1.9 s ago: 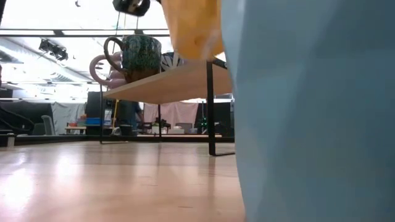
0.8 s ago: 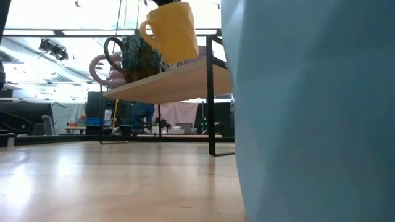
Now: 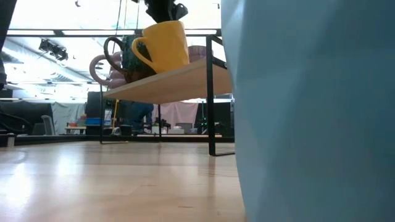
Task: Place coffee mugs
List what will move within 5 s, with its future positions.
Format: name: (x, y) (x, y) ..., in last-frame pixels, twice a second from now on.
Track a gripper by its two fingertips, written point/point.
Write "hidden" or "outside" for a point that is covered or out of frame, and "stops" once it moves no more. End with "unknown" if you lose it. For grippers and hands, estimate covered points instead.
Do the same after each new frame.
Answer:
robot's left gripper: (178, 38)/(176, 38) (180, 44)/(177, 44) (191, 21)/(190, 20) (198, 8)/(198, 4) (194, 40)/(194, 40) (206, 22)/(207, 20) (210, 5)/(211, 1) outside outside outside outside
robot's right gripper: outside/(268, 8) outside/(267, 8) outside/(266, 11) outside/(276, 13) outside/(280, 5) outside/(284, 4) outside outside outside outside/(310, 13) (297, 44)/(320, 65)

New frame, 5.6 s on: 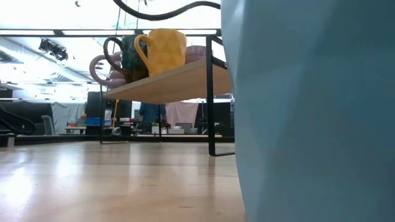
light green mug: hidden hidden hidden hidden hidden (239, 42) (235, 48) (238, 53) (237, 53) (235, 54) (232, 54)
robot's right gripper: (297, 97)/(312, 102) (325, 94)/(325, 94) (334, 60)/(332, 61) (304, 50)/(303, 51) (287, 54)/(286, 54) (253, 34)/(252, 34) (247, 46)/(246, 46) (252, 49)/(250, 50) (251, 49)/(247, 50) (248, 48)/(242, 48) (242, 46)/(238, 46)

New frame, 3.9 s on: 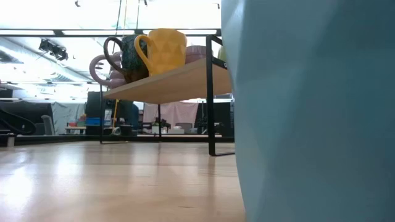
light green mug: (238, 53) (235, 53) (232, 54) stops
light blue faceted mug: (324, 99) (324, 99) (324, 99) (324, 99) (324, 99) (324, 99) (324, 99) (324, 99) (328, 99) (332, 99) (335, 99)
robot's left gripper: outside outside outside outside outside outside outside outside outside (218, 6)/outside (232, 15)/outside
robot's right gripper: (252, 50)/(250, 50) (248, 48)/(242, 48) (243, 46)/(238, 46) (239, 39)/(234, 39) outside/(230, 5) outside outside outside outside outside outside

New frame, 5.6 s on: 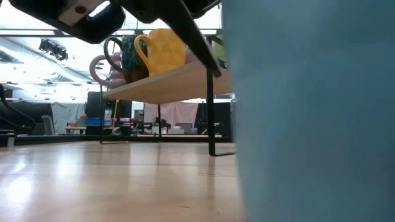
light blue faceted mug: (325, 99) (320, 86) (273, 56) (226, 26) (186, 4) (181, 28) (177, 35) (183, 34) (188, 34) (194, 33) (202, 36)
robot's left gripper: (230, 65)/(279, 38) (245, 80)/(251, 77) outside outside outside (198, 20)/(196, 20) (199, 32)/(196, 32) (200, 30)/(198, 30) (205, 28)/(203, 28) (210, 32)/(207, 33) (216, 30)/(212, 31)

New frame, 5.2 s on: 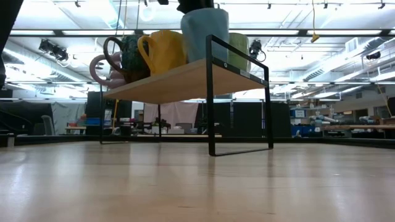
robot's left gripper: (218, 29)/(214, 30) (218, 29)/(215, 31) outside outside outside outside outside outside outside outside (103, 7)/(103, 7)
robot's right gripper: outside outside outside outside outside outside outside outside outside outside (326, 5)/(325, 6)

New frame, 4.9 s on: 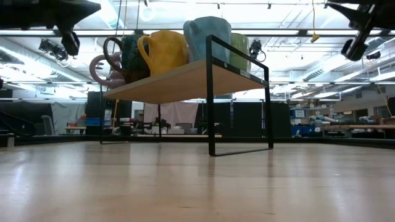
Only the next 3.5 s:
robot's left gripper: (104, 4)/(104, 4) (103, 28)/(103, 28) (106, 44)/(106, 42) stops
robot's right gripper: (327, 0)/(327, 2) (321, 24)/(321, 24) (323, 42)/(322, 42) stops

